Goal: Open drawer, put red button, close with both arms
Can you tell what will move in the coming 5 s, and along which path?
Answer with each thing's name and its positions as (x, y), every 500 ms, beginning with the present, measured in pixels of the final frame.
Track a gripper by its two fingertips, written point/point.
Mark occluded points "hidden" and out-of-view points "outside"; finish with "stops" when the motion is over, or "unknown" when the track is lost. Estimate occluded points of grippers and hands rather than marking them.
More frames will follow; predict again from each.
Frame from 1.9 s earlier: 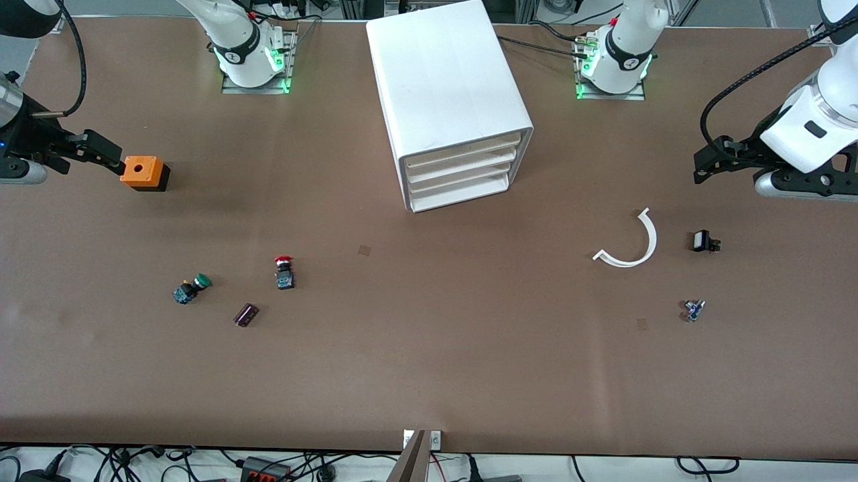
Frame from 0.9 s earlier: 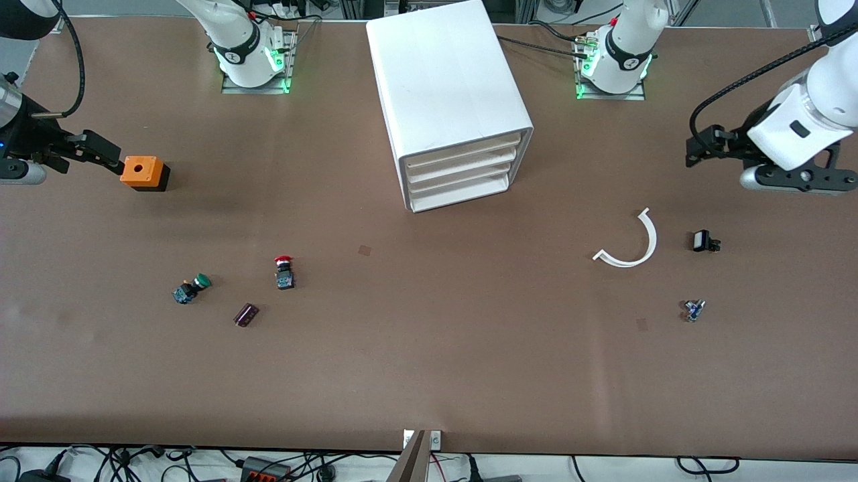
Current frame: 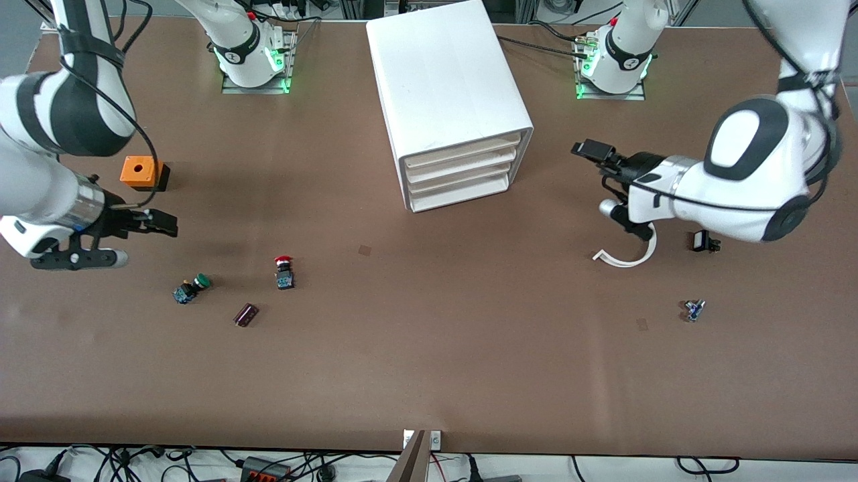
white cabinet drawer: (460, 150) (460, 150) (460, 150) (460, 150) (460, 150) (461, 153) (464, 175) (468, 189) stops
robot's left gripper: (574, 148)/(600, 168) (529, 168)/(536, 190) (507, 160)/(513, 178) (497, 157)/(502, 167) (493, 153)/(495, 162) (488, 153)/(488, 155) (497, 183)/(497, 185) (506, 210)/(509, 218) (540, 209)/(553, 226) (591, 209)/(619, 226) (666, 223)/(712, 239)
robot's right gripper: (126, 233)/(171, 232) (182, 264)/(224, 259) (212, 274)/(250, 268) (240, 275)/(277, 267) (258, 278)/(293, 268) (265, 285)/(299, 274) (273, 278)/(292, 273) (267, 290)/(283, 285) (331, 274)/(348, 266) (406, 236)/(423, 228) (439, 223)/(455, 215)

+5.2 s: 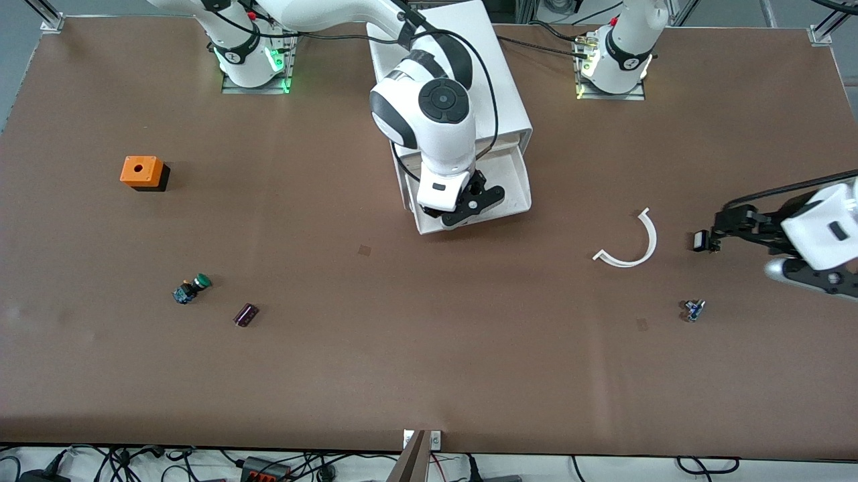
red push button: hidden hidden hidden hidden (465, 195) (465, 195) (465, 195) (465, 195) (465, 195) (461, 176) (456, 161)
white cabinet drawer: (468, 189) (468, 189) (468, 189) (468, 189) (468, 189) (468, 189) (468, 189) (468, 189) (468, 189) (464, 172) (461, 157)
robot's left gripper: (711, 234)/(764, 249) (718, 244)/(773, 254) (717, 244)/(772, 254) (718, 242)/(772, 252) (716, 239)/(770, 249) (713, 239)/(767, 246) (626, 271)/(672, 269) (517, 264)/(558, 260) (475, 238)/(512, 234) (458, 212)/(494, 210) (456, 188)/(491, 187)
robot's right gripper: (445, 217)/(461, 209) (452, 210)/(467, 203) (455, 206)/(469, 198) (446, 205)/(478, 190) (403, 237)/(447, 224) (293, 280)/(340, 277) (201, 278)/(249, 281) (137, 261)/(187, 264) (57, 222)/(109, 224) (45, 196)/(97, 198) (56, 181)/(108, 182)

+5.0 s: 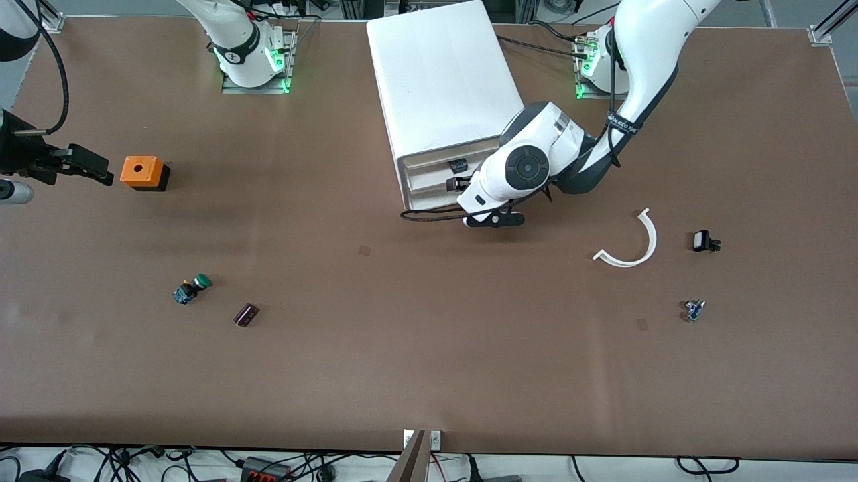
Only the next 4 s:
robot's left gripper: (456, 187)/(491, 186) (454, 178)/(489, 177) (475, 208)/(512, 204) (587, 237)/(634, 237) (689, 208)/(740, 216) (706, 182)/(759, 189) (706, 188)/(760, 195) (708, 183)/(763, 190) (708, 181)/(763, 188)

